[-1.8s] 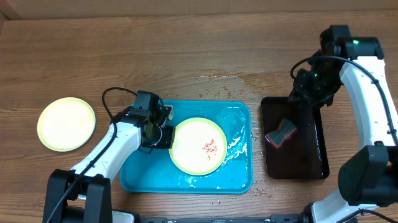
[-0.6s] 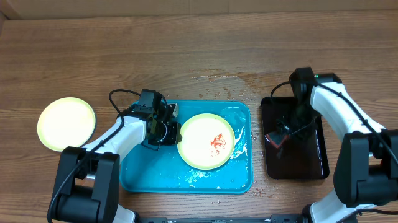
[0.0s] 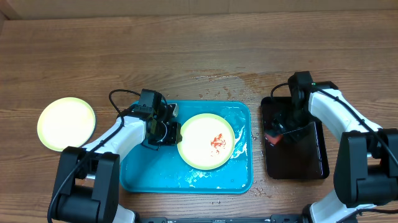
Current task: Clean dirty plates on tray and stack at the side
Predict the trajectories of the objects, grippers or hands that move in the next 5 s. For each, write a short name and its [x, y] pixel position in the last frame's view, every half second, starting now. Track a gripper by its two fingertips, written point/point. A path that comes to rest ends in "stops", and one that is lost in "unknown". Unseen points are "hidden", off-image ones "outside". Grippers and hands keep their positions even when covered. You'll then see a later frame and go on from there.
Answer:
yellow plate with red stain: [206, 141] [206, 141] [206, 141] [206, 141] [206, 141] [206, 142] [206, 143] [205, 142] [201, 142] [195, 138] [199, 134]
red and green sponge: [279, 133] [279, 134] [278, 134] [278, 135] [281, 136] [287, 141] [279, 135] [281, 129] [274, 107] [223, 110] [206, 125]
robot's left gripper: [181, 139]/[181, 139] [181, 139]/[181, 139] [181, 139]/[181, 139] [181, 139]/[181, 139] [181, 140]/[181, 140] [180, 140]/[181, 140] [180, 141]/[180, 141] [180, 141]/[180, 141] [174, 141]/[174, 141] [166, 136]/[166, 136] [174, 128]/[174, 128]
robot's right gripper: [278, 133]/[284, 141] [283, 115]/[292, 126] [279, 134]/[284, 141] [282, 133]/[284, 137] [287, 132]/[287, 132] [290, 139]/[290, 139] [282, 138]/[282, 138] [284, 127]/[284, 127] [279, 109]/[280, 109] [220, 110]/[220, 110] [202, 134]/[203, 134]

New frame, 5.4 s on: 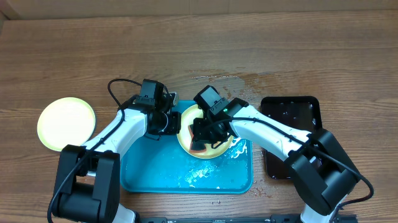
yellow plate with red stain: [205, 131] [205, 133] [206, 135] [207, 139] [212, 140] [211, 147] [210, 146] [211, 145] [210, 140] [207, 134] [208, 136]
red and green sponge: [198, 139] [207, 137] [216, 135] [207, 130] [222, 126] [224, 140] [203, 147] [216, 148] [229, 141] [223, 126] [211, 122]
robot's left gripper: [179, 128]/[179, 128] [181, 128]/[181, 128] [180, 136]/[181, 136] [182, 141]/[182, 141] [183, 141]/[183, 141] [185, 141]/[185, 141] [184, 142]/[184, 142] stops
robot's right gripper: [200, 140]/[200, 140] [236, 133]/[236, 133] [225, 135]/[225, 135] [205, 129]/[205, 129] [229, 123]/[230, 123] [230, 140]/[230, 140] [201, 148]/[201, 148] [224, 155]/[224, 155] [238, 139]/[238, 139] [226, 123]/[226, 123] [215, 121]/[215, 121]

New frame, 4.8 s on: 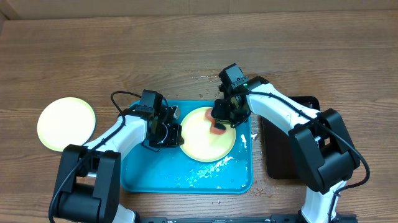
yellow plate with red stain: [207, 134] [209, 139] [211, 144] [213, 149] [213, 148] [213, 146] [212, 139] [216, 128] [234, 121] [249, 119] [265, 116]
red and green sponge: [216, 121] [213, 123] [219, 128] [225, 132] [248, 120] [296, 136] [293, 144] stops
robot's left gripper: [182, 143]/[182, 143] [183, 145]/[183, 145] [187, 144]/[187, 144] [187, 145]/[187, 145] [187, 144]/[187, 144] [186, 144]/[186, 144] [182, 139]/[182, 139] [188, 124]/[189, 124] [206, 111]/[206, 111] [233, 98]/[233, 98] [243, 99]/[243, 99]
robot's right gripper: [220, 121]/[220, 121] [205, 124]/[205, 124] [232, 128]/[232, 128] [221, 138]/[222, 138] [261, 114]/[261, 114] [302, 133]/[302, 133] [284, 135]/[312, 150] [287, 98]/[318, 112] [307, 40]/[345, 55] [308, 35]/[349, 47] [307, 37]/[348, 47]

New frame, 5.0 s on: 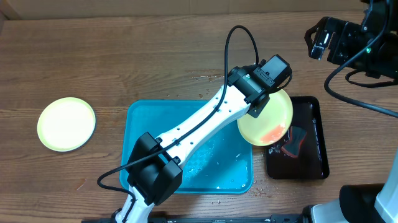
yellow plate with red stain: [265, 116] [270, 117] [286, 116] [294, 118] [294, 114] [294, 111] [295, 120] [292, 122] [254, 97] [187, 99] [113, 111]
robot's left gripper: [243, 99]/[243, 99] [252, 100]/[252, 100] [266, 100]/[267, 100] [292, 98]/[292, 99] [293, 93]/[293, 93] [294, 92]/[294, 92] [295, 94]/[295, 94] [287, 115]/[287, 115] [224, 80]/[224, 80] [160, 107]/[161, 107] [90, 140]/[90, 140]
robot's right gripper: [307, 37]/[348, 47] [309, 24]/[350, 34] [322, 2]/[366, 12] [325, 5]/[370, 14] [325, 5]/[370, 14] [324, 6]/[369, 15] [324, 7]/[369, 16] [324, 9]/[368, 20] [322, 17]/[365, 28] [321, 20]/[364, 31] [319, 26]/[362, 38]

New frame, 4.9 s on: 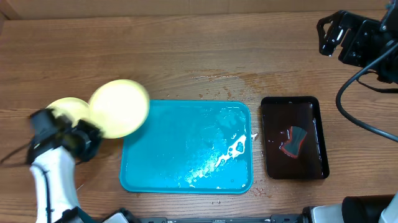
yellow plate with red stain: [119, 108] [91, 121] [63, 133] [66, 124] stops
robot's left gripper: [103, 133]/[103, 133] [57, 160]/[57, 159] [65, 160]/[65, 159] [65, 145]/[65, 145] [60, 158]/[60, 149] [55, 153]/[57, 129] [70, 92]/[92, 75] [87, 29]/[131, 43] [42, 107]/[111, 129] [42, 122]/[111, 144] [58, 136]/[119, 157]
robot's right gripper: [319, 25]/[362, 37] [312, 28]/[353, 39] [309, 31]/[349, 42] [308, 33]/[349, 44] [308, 33]/[349, 44] [309, 31]/[349, 42] [316, 15]/[363, 14] [384, 60]/outside [391, 138]/outside [376, 156]/outside [373, 158]/outside

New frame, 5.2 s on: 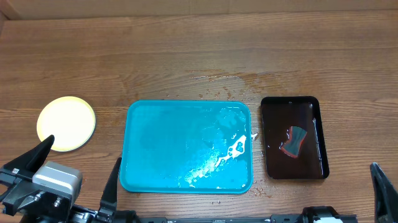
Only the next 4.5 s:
robot's left gripper: [58, 136]/[119, 157] [66, 145]/[123, 164] [68, 150]/[124, 168] [51, 104]/[116, 123] [80, 116]/[134, 129] [101, 117]/[146, 129] [106, 120]/[148, 130] [113, 120]/[151, 129] [122, 127]/[154, 136] [122, 128]/[154, 135]

